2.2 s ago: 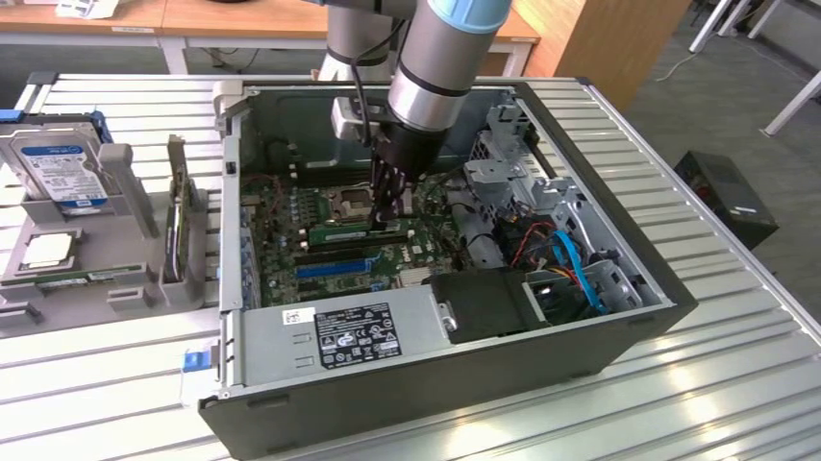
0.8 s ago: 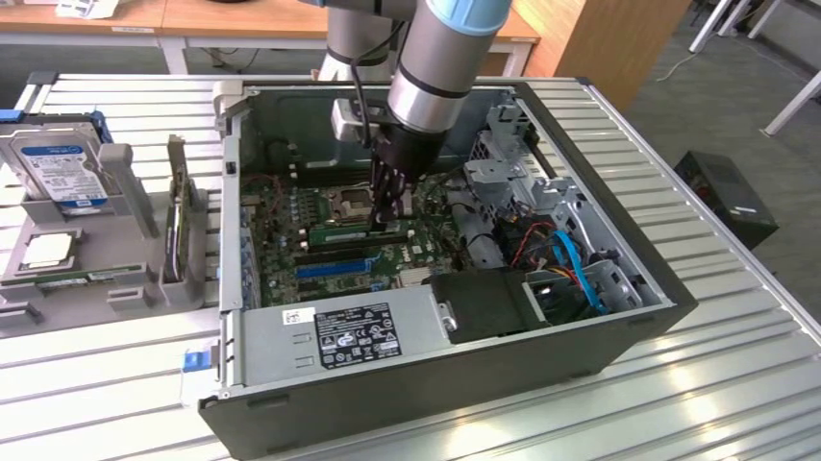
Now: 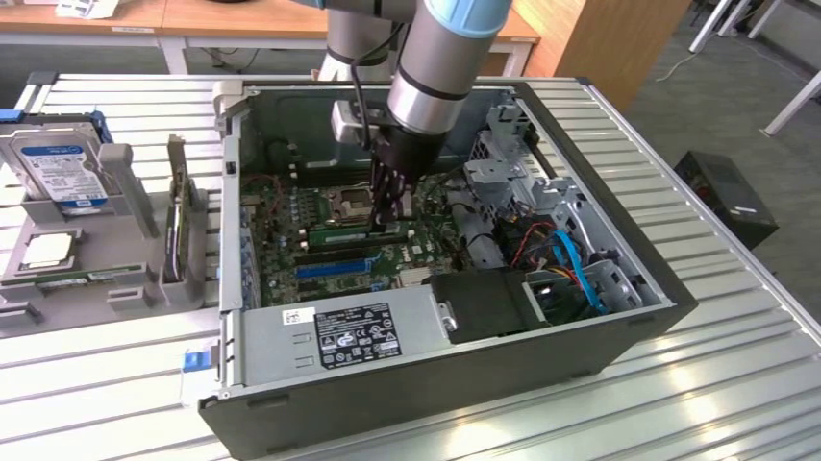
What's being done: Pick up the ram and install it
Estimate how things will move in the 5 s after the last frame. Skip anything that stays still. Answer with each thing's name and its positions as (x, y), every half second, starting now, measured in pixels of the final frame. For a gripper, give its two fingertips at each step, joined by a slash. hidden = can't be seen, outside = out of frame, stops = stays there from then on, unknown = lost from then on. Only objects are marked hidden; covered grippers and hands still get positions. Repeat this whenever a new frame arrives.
black robot gripper: (377, 233)/(377, 227) (377, 234)/(377, 227) (377, 234)/(377, 228) (377, 234)/(377, 228) (377, 234)/(377, 228) (377, 234)/(377, 228) (378, 229)/(378, 222) (379, 224)/(379, 216) (381, 221)/(381, 213) (383, 218)/(383, 210) (385, 214)/(385, 207)

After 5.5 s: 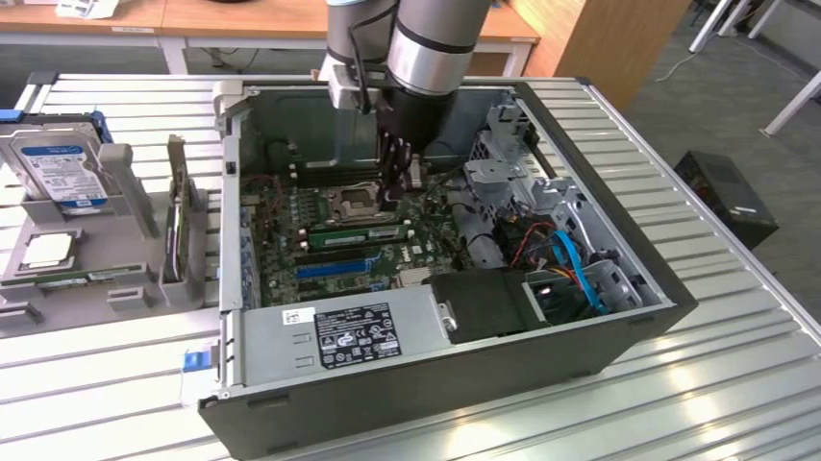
black robot gripper: (387, 211)/(387, 204) (389, 209)/(389, 201) (390, 207)/(390, 199) (391, 205)/(391, 197) (392, 203)/(392, 195) (393, 199)/(393, 191) (394, 194)/(394, 187) (395, 190)/(395, 182) (395, 186)/(395, 178) (396, 181)/(396, 173) (396, 177)/(396, 169)

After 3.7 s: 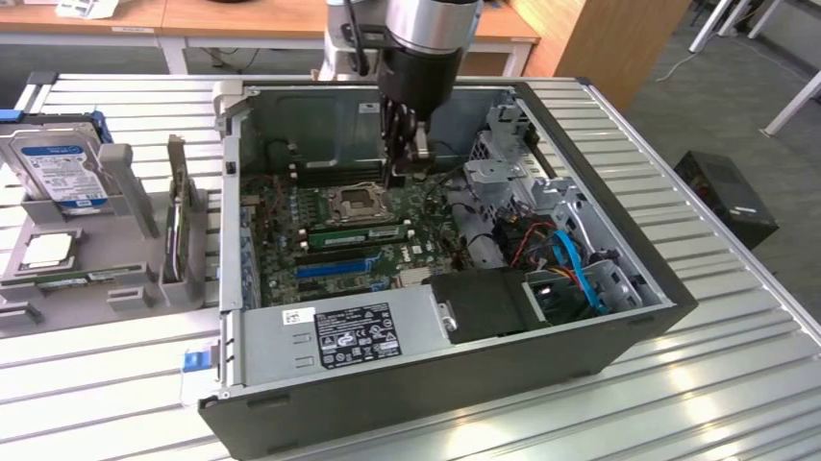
black robot gripper: (395, 188)/(395, 181) (396, 184)/(396, 176) (396, 179)/(396, 172) (397, 177)/(397, 169) (397, 176)/(397, 168) (398, 176)/(398, 168) (398, 175)/(398, 167) (398, 174)/(398, 167) (401, 173)/(401, 166) (406, 173)/(406, 165) (414, 173)/(414, 165)

